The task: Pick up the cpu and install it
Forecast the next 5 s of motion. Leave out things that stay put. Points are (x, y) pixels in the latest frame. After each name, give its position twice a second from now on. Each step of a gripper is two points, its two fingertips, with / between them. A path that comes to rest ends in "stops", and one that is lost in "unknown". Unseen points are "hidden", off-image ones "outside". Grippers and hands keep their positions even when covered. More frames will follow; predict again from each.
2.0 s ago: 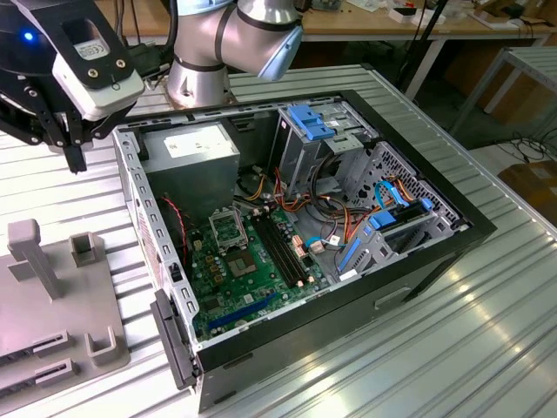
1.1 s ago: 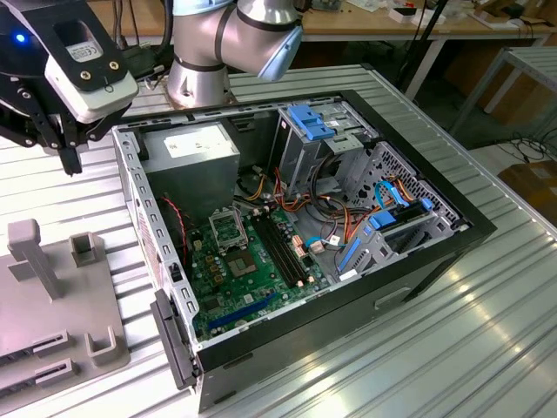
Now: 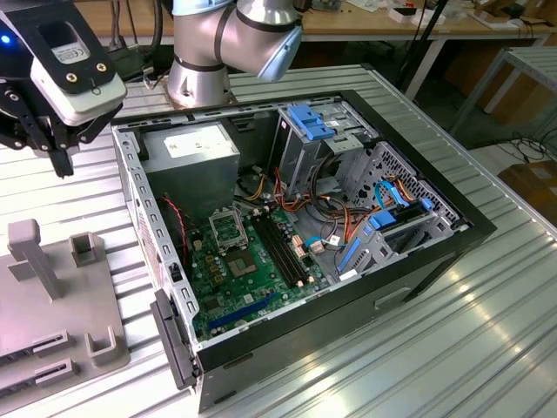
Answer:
gripper: (67, 169)/(66, 169) (62, 170)/(62, 170) (58, 171)/(58, 171) (54, 172)/(53, 172) (50, 173)/(50, 173) (46, 174)/(46, 174) (24, 181)/(23, 181) (12, 186)/(11, 186) (2, 190)/(1, 190) outside outside

